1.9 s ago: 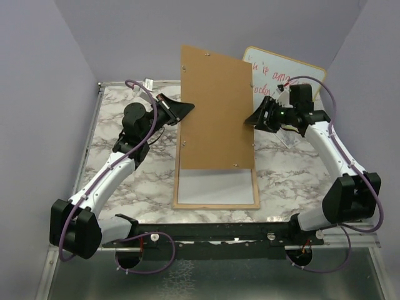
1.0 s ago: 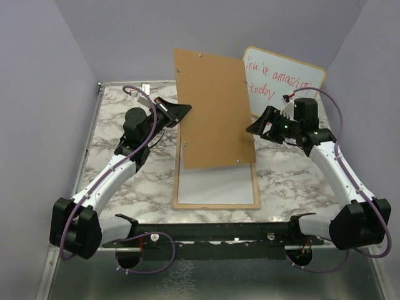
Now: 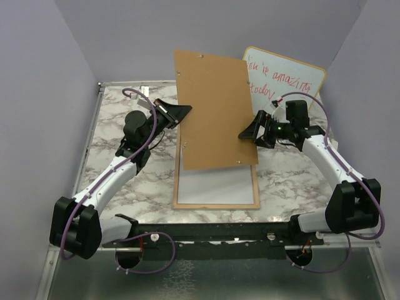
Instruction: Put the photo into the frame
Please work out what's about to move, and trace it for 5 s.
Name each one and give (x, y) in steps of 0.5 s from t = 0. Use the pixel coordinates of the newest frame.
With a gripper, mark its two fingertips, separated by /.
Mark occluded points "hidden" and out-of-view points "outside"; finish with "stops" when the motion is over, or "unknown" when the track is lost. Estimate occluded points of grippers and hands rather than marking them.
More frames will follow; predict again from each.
brown backing board: (216, 111) (216, 111) (212, 124) (217, 115) (218, 116) (216, 126) (217, 147) (217, 155) stops
robot's left gripper: (190, 105)/(190, 105) (189, 105)/(189, 105) (185, 119)/(185, 119) (187, 101)/(187, 101) (185, 100)/(185, 100) (183, 124)/(184, 118) (172, 138)/(180, 130) (167, 151)/(176, 143) (170, 157)/(175, 154) stops
robot's right gripper: (240, 136)/(252, 143) (242, 141)/(253, 147) (241, 146)/(251, 150) (243, 127)/(248, 129) (249, 116)/(250, 116) (244, 130)/(244, 130) (242, 143)/(242, 143) (240, 147)/(240, 147) stops

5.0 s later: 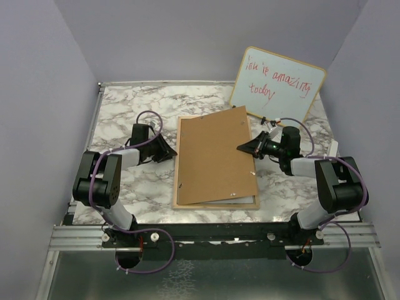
robot's right gripper: (238, 147)/(238, 147) (239, 147)/(239, 147) (238, 150)/(238, 150) (236, 153)/(239, 156) (237, 155)/(244, 161) (240, 154)/(251, 161) (237, 157)/(249, 162) (235, 159)/(245, 162) (232, 155)/(246, 158) (237, 157)/(253, 159) (240, 160)/(251, 162)

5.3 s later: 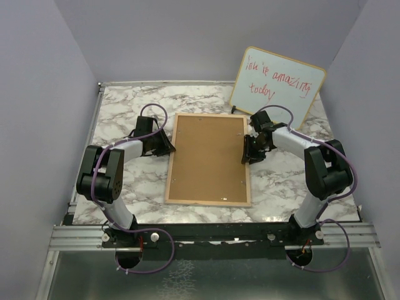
robot's left gripper: (171, 151)/(175, 149) (170, 151)/(174, 149) (166, 156)/(174, 152) (167, 157)/(171, 155) (168, 157)/(171, 155) (168, 157)/(171, 155) (164, 157)/(170, 155) (161, 150)/(169, 147) stops
robot's right gripper: (242, 162)/(248, 163) (239, 167)/(252, 169) (237, 183)/(251, 184) (240, 186)/(250, 186) (244, 181)/(250, 181) (244, 181)/(250, 181) (235, 153)/(253, 154) (228, 122)/(248, 123) (232, 128)/(250, 134) (235, 133)/(250, 138) (236, 132)/(249, 137)

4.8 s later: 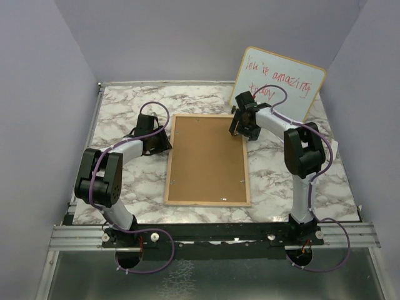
brown backing board: (208, 159) (208, 159) (208, 159) (208, 159) (208, 159) (208, 159) (217, 162) (221, 163) stops
wooden picture frame: (208, 159) (208, 159) (208, 159) (208, 159) (208, 159) (208, 159) (217, 162) (221, 163) stops
robot's left gripper: (164, 149)/(172, 147) (165, 149)/(171, 147) (165, 148)/(171, 146) (165, 148)/(171, 146) (164, 150)/(172, 147) (168, 162)/(170, 161) (181, 170)/(181, 170) (182, 176)/(183, 176) stops
robot's right gripper: (234, 134)/(249, 139) (238, 133)/(247, 135) (242, 135)/(246, 136) (240, 134)/(250, 136) (227, 126)/(235, 128) (200, 172)/(206, 172) (195, 176)/(203, 178) (192, 185)/(200, 190) (188, 184)/(195, 190) (183, 183)/(190, 190) (182, 182)/(189, 187)

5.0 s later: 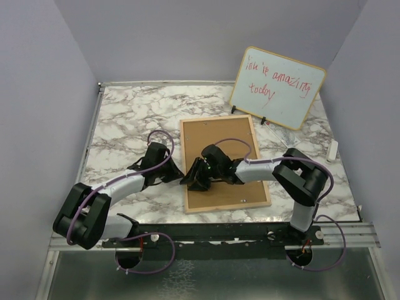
robot's left gripper: (184, 175)/(184, 175) (183, 165)/(188, 163) (179, 152)/(187, 150) (182, 153)/(184, 152) stops
robot's right gripper: (181, 182)/(189, 187) (187, 157)/(196, 161) (196, 123)/(204, 127) (186, 132)/(194, 134) (182, 134)/(189, 137) (181, 135)/(187, 138) (180, 135)/(186, 137) (180, 136)/(185, 137) stops

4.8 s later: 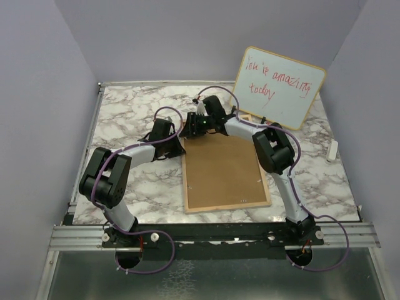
robot's right gripper: (180, 138)/(186, 138) (184, 137)/(188, 138) (188, 138)/(189, 139) (187, 137)/(188, 137) (187, 136)/(188, 136) (187, 137)/(189, 136) (186, 139)/(186, 139) (185, 139)/(186, 139) (184, 147)/(185, 146) (194, 144)/(197, 143) (184, 138)/(186, 138)

